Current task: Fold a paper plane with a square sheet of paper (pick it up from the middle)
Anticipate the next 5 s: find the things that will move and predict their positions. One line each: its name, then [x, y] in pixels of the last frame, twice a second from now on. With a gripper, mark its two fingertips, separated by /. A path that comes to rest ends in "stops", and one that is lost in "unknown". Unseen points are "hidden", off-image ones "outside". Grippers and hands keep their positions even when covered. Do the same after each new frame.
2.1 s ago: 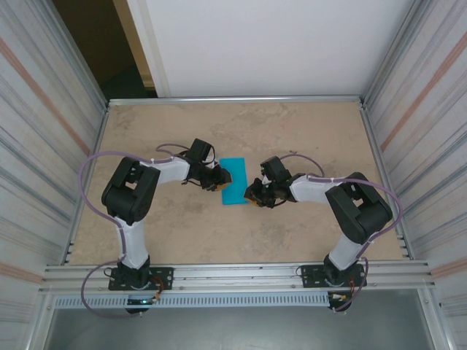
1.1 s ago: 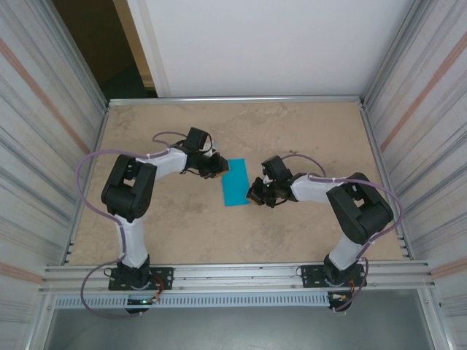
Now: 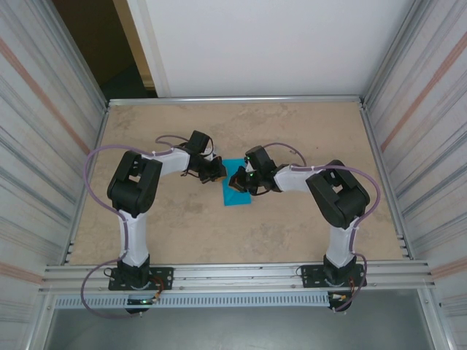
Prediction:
robot's left gripper: [226, 177]/[226, 177] [226, 177]/[226, 177] [226, 177]/[226, 177] [226, 177]/[226, 177] [226, 177]/[226, 177] [226, 177]/[226, 177] [226, 177]/[226, 177] [225, 176]/[225, 176] [206, 161]/[209, 159] [211, 174]/[213, 173] [227, 181]/[227, 181]

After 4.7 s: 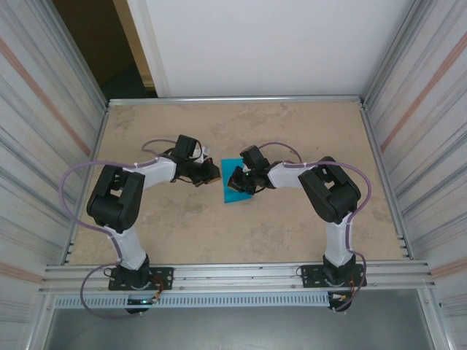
robot's left gripper: [221, 177]/[221, 177] [227, 180]/[228, 180] [227, 182]/[227, 182] [226, 183]/[226, 183] [225, 183]/[225, 183] [225, 183]/[225, 183] [225, 183]/[225, 183] [225, 183]/[226, 183] [226, 182]/[226, 182] [228, 178]/[229, 178] [234, 190]/[234, 190]
robot's right gripper: [229, 186]/[229, 186] [230, 186]/[230, 186] [230, 186]/[230, 186] [231, 184]/[231, 184] [235, 187]/[235, 187] [250, 185]/[250, 185] [237, 182]/[237, 182] [258, 175]/[258, 175] [237, 184]/[237, 184] stops

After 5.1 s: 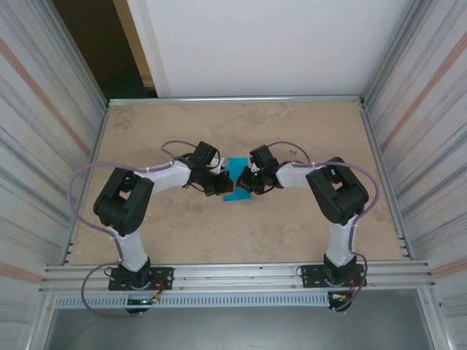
robot's left gripper: [234, 192]/[234, 192] [233, 194]/[233, 194] [232, 195]/[232, 195] [231, 197]/[231, 197] [229, 198]/[229, 198] [222, 195]/[222, 195] [227, 195]/[227, 195] [225, 197]/[225, 197] [225, 198]/[225, 197] [225, 197]/[225, 197] [229, 181]/[232, 180]
robot's right gripper: [238, 186]/[238, 186] [237, 186]/[237, 186] [237, 186]/[237, 186] [237, 186]/[237, 186] [237, 186]/[237, 186] [237, 186]/[237, 186] [237, 186]/[237, 186] [234, 186]/[234, 186] [232, 191]/[232, 191] [256, 173]/[256, 173] [242, 181]/[249, 185]

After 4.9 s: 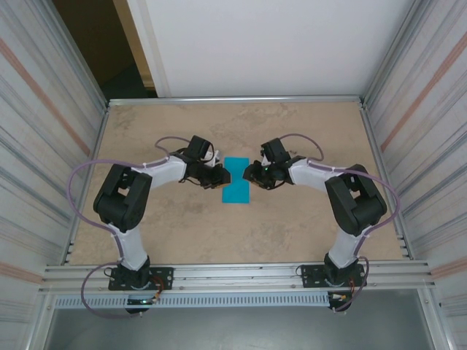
blue folded paper: [236, 180] [236, 180] [235, 179] [235, 179] [236, 175] [236, 162] [234, 151] [232, 152] [231, 153] [222, 155] [207, 151]
robot's left gripper: [228, 184]/[231, 183] [226, 183]/[229, 182] [224, 182]/[227, 181] [224, 182]/[227, 181] [221, 182]/[226, 179] [207, 166]/[216, 156] [219, 163]/[226, 154] [224, 161]/[227, 156] [225, 159]/[226, 159] [220, 159]/[220, 159] [206, 161]/[206, 161]
robot's right gripper: [245, 177]/[251, 181] [238, 180]/[244, 185] [238, 182]/[242, 186] [237, 182]/[239, 183] [237, 180]/[237, 180] [241, 153]/[241, 153] [235, 146]/[235, 146] [233, 148]/[233, 148] [235, 149]/[238, 153] [268, 144]/[279, 153] [283, 149]/[296, 159]

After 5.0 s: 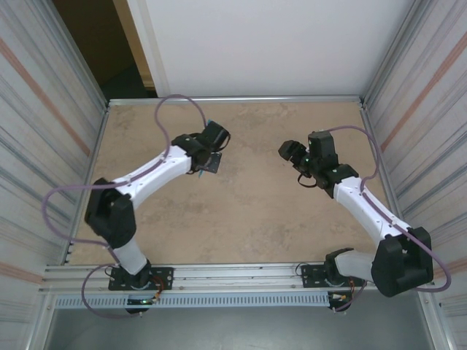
blue folded paper: [207, 151] [217, 169] [219, 171] [219, 171] [222, 172] [234, 175] [242, 177] stops
robot's left gripper: [206, 161]/[206, 161] [214, 175]/[217, 177] [215, 172]/[228, 171] [180, 180]/[197, 169] [182, 178]/[198, 167] [186, 176]/[202, 165] [203, 186]/[217, 176] [217, 191]/[226, 184] [223, 192]/[228, 188] [225, 191]/[231, 188] [229, 187]/[234, 184]
robot's right gripper: [283, 149]/[296, 159] [295, 153]/[307, 165] [281, 161]/[293, 170] [220, 167]/[230, 171] [211, 177]/[220, 181] [234, 184]/[243, 185] [239, 182]/[247, 187] [241, 186]/[248, 191] stops

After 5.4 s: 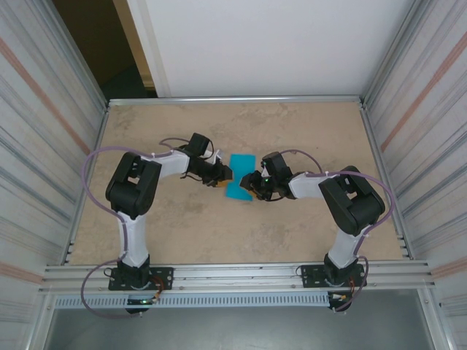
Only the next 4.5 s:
blue folded paper: [241, 177] [242, 177] [230, 175] [229, 175] [229, 176] [228, 176] [225, 182] [227, 188] stops
robot's left gripper: [230, 183]/[234, 181] [232, 181]/[232, 181] [222, 180]/[222, 180] [221, 180]/[221, 180] [221, 181]/[221, 181] [221, 181]/[221, 180] [205, 170]/[210, 165] [219, 174]/[222, 172] [219, 181]/[222, 180] [220, 181]/[222, 180]
robot's right gripper: [241, 185]/[248, 191] [241, 184]/[249, 190] [231, 182]/[248, 178] [221, 200]/[232, 189] [227, 193]/[231, 188] [227, 192]/[229, 190] [226, 196]/[226, 196] [223, 204]/[223, 204] [224, 205]/[224, 205] [227, 202]/[228, 202]

